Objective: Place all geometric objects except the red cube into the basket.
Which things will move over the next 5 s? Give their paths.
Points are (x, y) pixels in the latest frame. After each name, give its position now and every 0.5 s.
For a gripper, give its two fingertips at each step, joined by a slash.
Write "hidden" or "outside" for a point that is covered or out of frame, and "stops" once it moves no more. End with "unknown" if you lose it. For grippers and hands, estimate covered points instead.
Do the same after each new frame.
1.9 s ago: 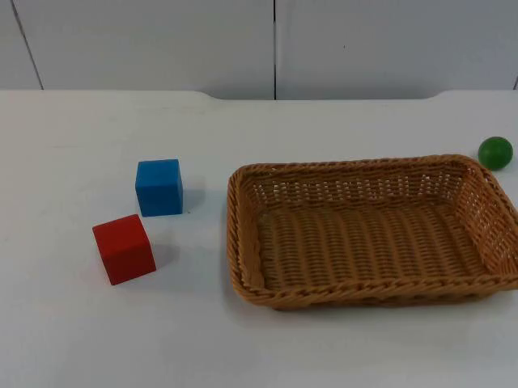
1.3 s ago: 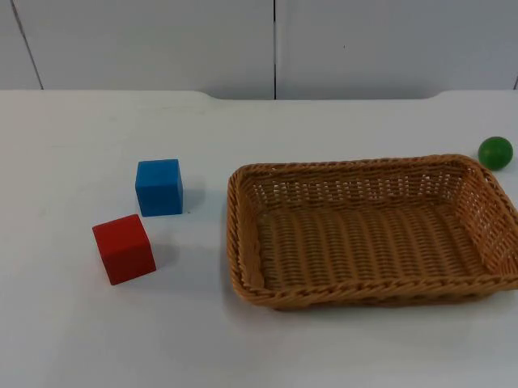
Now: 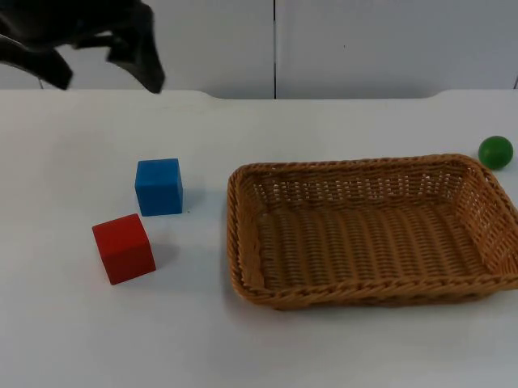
blue cube: (159, 188) (159, 188) (159, 188) (157, 181) (174, 81) (215, 85) (279, 179) (305, 222) stops
left gripper: (66, 89)/(157, 93) (106, 148)/(189, 147) (117, 192)/(200, 188) (136, 185)/(182, 184) (148, 78)/(201, 87) (190, 78)/(242, 96) (258, 171)/(300, 196) (284, 211)/(328, 246) (281, 153)/(353, 197) (174, 107)/(260, 129) (29, 131)/(116, 136)

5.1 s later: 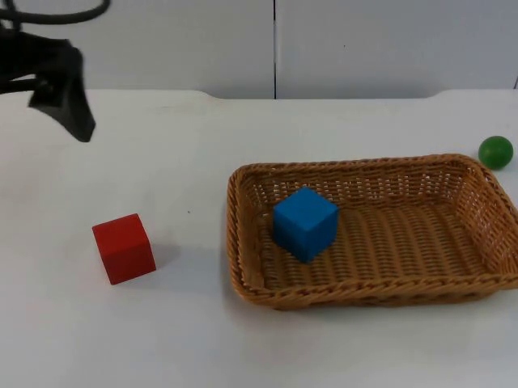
green ball: (495, 153) (495, 153) (495, 153) (495, 153) (495, 153) (495, 153) (497, 148) (499, 141) hidden hidden (437, 163)
left gripper: (0, 139)/(86, 141) (0, 182)/(34, 177) (0, 158)/(11, 153) (0, 157)/(11, 151) (0, 156)/(11, 151) (0, 152)/(11, 146) stops
right gripper: outside outside outside outside (505, 103)/(516, 103) (479, 137)/(516, 137) (471, 152)/(516, 151) (479, 149)/(515, 145) outside outside (411, 174)/(450, 158)

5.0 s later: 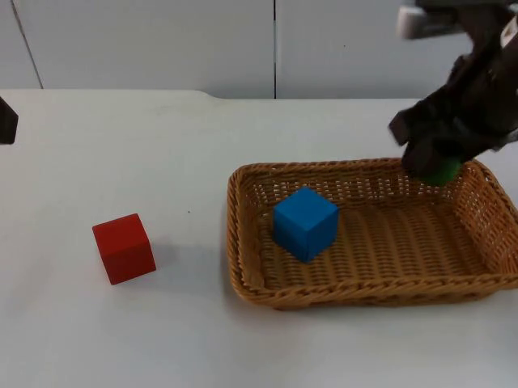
green ball: (437, 163) (419, 203) (424, 236) (429, 259) (431, 264) stops
right gripper: (411, 174)/(450, 158) (397, 216)/(431, 199) (389, 201)/(441, 172) outside outside outside outside outside outside outside outside

